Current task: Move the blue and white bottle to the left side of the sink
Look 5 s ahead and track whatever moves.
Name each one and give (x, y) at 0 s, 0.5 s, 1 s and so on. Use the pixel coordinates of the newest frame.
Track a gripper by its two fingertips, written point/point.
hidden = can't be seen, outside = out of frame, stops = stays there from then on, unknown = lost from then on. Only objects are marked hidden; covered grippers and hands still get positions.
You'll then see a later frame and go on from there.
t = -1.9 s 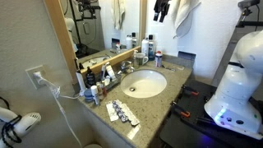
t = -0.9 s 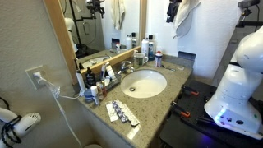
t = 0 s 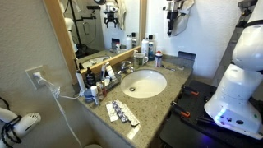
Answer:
blue and white bottle with red cap: (159, 59) (159, 59) (159, 59) (159, 59) (159, 59) (159, 59) (159, 59) (159, 59) (158, 55) (157, 52) (152, 55)
gripper: (169, 34)/(169, 35) (167, 35)/(168, 36) (166, 36)/(167, 38) (161, 43)/(162, 46) (160, 50)/(161, 53) (160, 52)/(161, 54) (160, 52)/(160, 53) (160, 51)/(161, 52) (160, 48)/(161, 49) (159, 44)/(159, 45) (152, 46)/(153, 47)

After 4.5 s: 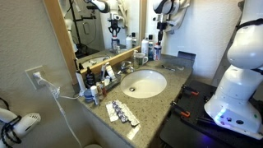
blue and white bottle with red cap: (157, 52) (152, 55) (148, 57) (143, 59) (139, 61) (135, 64) (132, 67) (132, 68) (134, 66) (133, 68) (129, 73)
gripper: (159, 44)/(159, 45) (153, 46)/(153, 47) (146, 48)/(147, 49) (142, 50)/(144, 50) (138, 51)/(140, 52) (133, 55)/(136, 55) (129, 59)/(133, 59) (129, 59)/(133, 58) (131, 58)/(135, 57) (130, 57)/(135, 56) (125, 64)/(130, 62)

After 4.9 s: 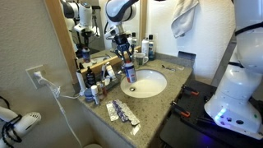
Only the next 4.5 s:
blue and white bottle with red cap: (130, 72) (124, 75) (118, 78) (113, 80) (113, 82) (113, 83) stops
gripper: (126, 63)/(131, 61) (120, 68)/(126, 67) (114, 68)/(119, 67) (110, 69)/(115, 69) (110, 71)/(115, 71) (111, 73)/(116, 73) (110, 73)/(117, 73) (107, 71)/(120, 70) (114, 62)/(125, 62) (123, 53)/(133, 54)

